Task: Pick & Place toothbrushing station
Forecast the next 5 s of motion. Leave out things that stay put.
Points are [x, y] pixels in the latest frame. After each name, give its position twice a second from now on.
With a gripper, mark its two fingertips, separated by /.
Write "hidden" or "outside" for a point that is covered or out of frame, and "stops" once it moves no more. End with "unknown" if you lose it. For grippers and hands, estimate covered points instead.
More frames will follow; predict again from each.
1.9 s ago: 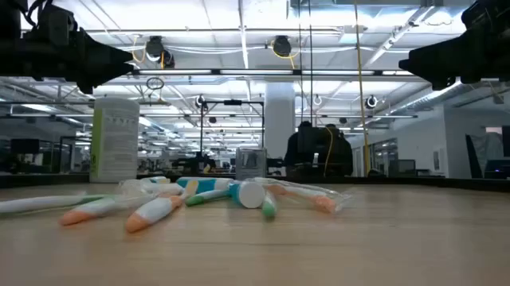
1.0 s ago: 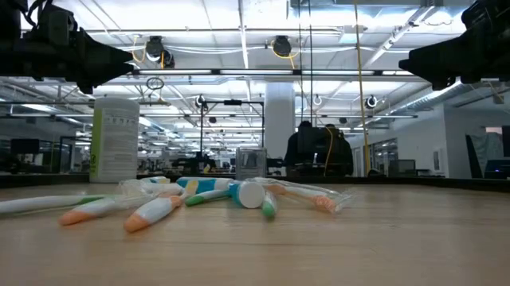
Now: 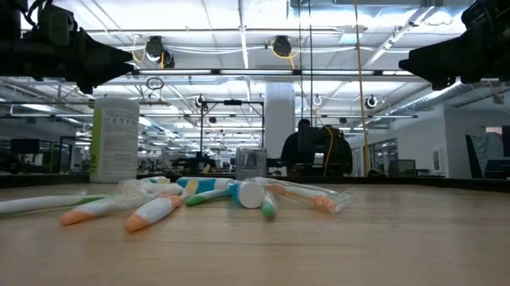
robot's right gripper: [411, 71]/[402, 78] [411, 71]/[402, 78] [411, 71]/[402, 77] [407, 40]/[401, 59] [406, 39]/[400, 54] [377, 38]/[372, 56] [290, 93]/[298, 101] [260, 168]/[271, 169] [273, 187]/[283, 187] [279, 191]/[287, 191] [284, 192]/[287, 192]

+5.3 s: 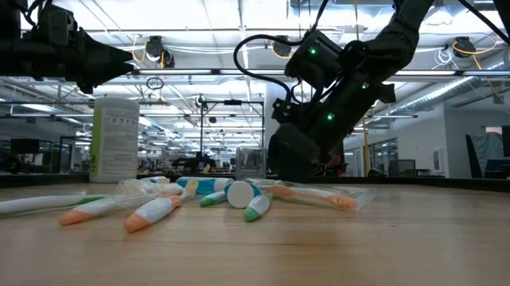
green and white toothbrush: [295, 187] [300, 175] [306, 179] [307, 186] [307, 186] [307, 186] [320, 187] [320, 187] [319, 188] [308, 186] [303, 166]
robot's right gripper: [286, 192]/[286, 192] [281, 172]/[281, 172] [271, 135]/[271, 135] [296, 165]/[301, 163] [290, 198]/[297, 195] [307, 210]/[307, 210] [287, 163]/[288, 163] [325, 173]/[326, 172] [343, 201]/[345, 198] [354, 220]/[354, 219] [310, 167]/[311, 167]

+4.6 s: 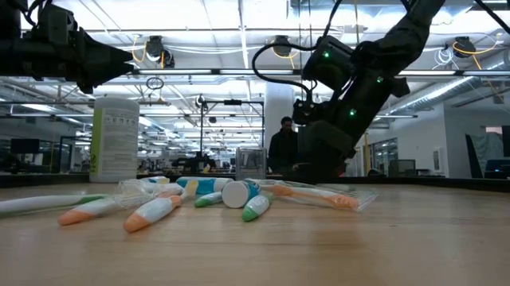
green and white toothbrush: [306, 186] [303, 161] [275, 86] [276, 67] [283, 63] [282, 65] [280, 59] stops
robot's left gripper: [135, 66]/[133, 56] [135, 66]/[133, 56] [135, 66]/[133, 56] [135, 66]/[133, 56] [133, 53]/[131, 42] [146, 38]/[136, 24] [198, 65]/[201, 55] [253, 48]/[255, 38] [278, 32]/[278, 20] [278, 31]/[278, 23] [276, 33]/[276, 31]
robot's right gripper: [347, 214]/[347, 214] [306, 157]/[306, 157] [270, 87]/[270, 88] [286, 67]/[286, 67] [286, 68]/[286, 68] [285, 71]/[285, 72] [282, 67]/[282, 67] stops

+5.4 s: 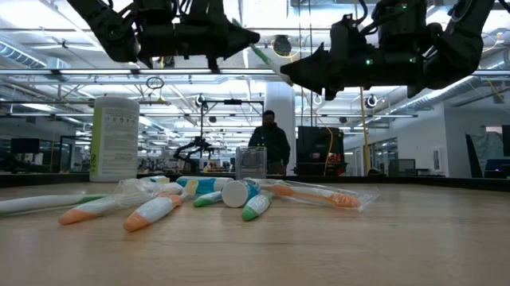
green and white toothbrush: [265, 56] [245, 79] [247, 130] [249, 144] [245, 152] [246, 155] [254, 157] stops
robot's left gripper: [256, 40]/[257, 39] [247, 68]/[247, 68] [249, 113]/[250, 113] [252, 129]/[253, 128] [251, 129]/[253, 128] [249, 133]/[251, 131] [254, 118]/[256, 116] [251, 76]/[251, 72] [190, 103]/[188, 98] [111, 122]/[108, 116] [108, 173]/[109, 166]
robot's right gripper: [282, 72]/[284, 78] [283, 80]/[285, 85] stops

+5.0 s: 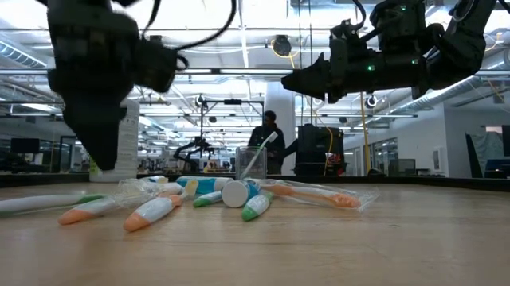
green and white toothbrush: [57, 202] [57, 202] [63, 198] [84, 164] [138, 101] [223, 60] [263, 45] [273, 47] [284, 49] [277, 51] [266, 52]
orange and white toothbrush: [159, 208] [159, 208] [183, 208] [218, 209] stops
robot's left gripper: [108, 173]/[109, 166] [83, 212]/[87, 210] [75, 212]/[76, 213] [107, 168]/[107, 168] [177, 83]/[177, 83] [251, 32]/[252, 31] [281, 29]/[281, 28] [291, 26]/[291, 25] [288, 17]/[292, 6] [291, 21]/[297, 5] [293, 19]/[294, 16]
robot's right gripper: [283, 81]/[285, 85] [283, 76]/[285, 80] [283, 76]/[285, 80] [283, 75]/[285, 79] [283, 74]/[285, 78] [273, 67]/[274, 73] [272, 61]/[273, 71] [273, 66]/[274, 71] [274, 77]/[274, 78] stops

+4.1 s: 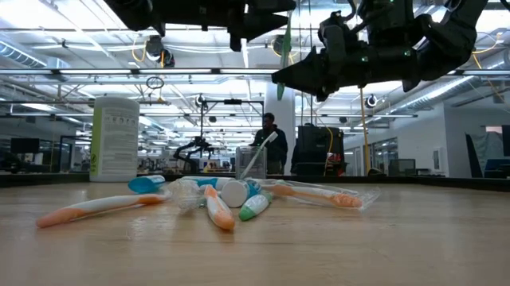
green and white toothbrush: [286, 49] [275, 51] [263, 52] [252, 54] [249, 84] [246, 115] [243, 145] [243, 145] [243, 145] [245, 145] [248, 146]
robot's left gripper: [288, 17]/[294, 2] [290, 22]/[296, 9] [293, 17]/[294, 16] [261, 31]/[262, 30] [260, 87]/[261, 86] [257, 112]/[257, 112] [255, 119]/[255, 119] stops
robot's right gripper: [274, 78]/[274, 79] [271, 80]/[271, 81] [271, 80]/[271, 81] [273, 91]/[277, 97] stops

